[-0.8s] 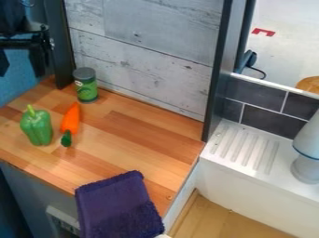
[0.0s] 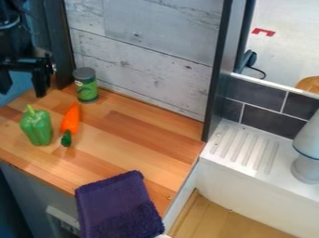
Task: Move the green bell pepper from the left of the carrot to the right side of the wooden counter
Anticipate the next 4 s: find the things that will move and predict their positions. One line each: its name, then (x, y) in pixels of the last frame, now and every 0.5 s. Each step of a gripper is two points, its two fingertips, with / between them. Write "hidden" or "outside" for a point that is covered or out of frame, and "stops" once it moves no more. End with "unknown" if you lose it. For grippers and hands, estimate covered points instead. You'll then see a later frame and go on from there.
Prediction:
green bell pepper: (37, 127) (37, 127) (36, 127) (35, 127) (29, 129) (70, 113) (124, 126) (150, 140) (152, 146)
black robot gripper: (4, 94)/(41, 97) (3, 103)/(38, 106) (2, 113)/(36, 115) (9, 118)/(32, 119) (19, 118)/(25, 118) (61, 100)/(67, 100) (117, 114)/(123, 115) (144, 129)/(150, 131) (143, 136)/(150, 138)

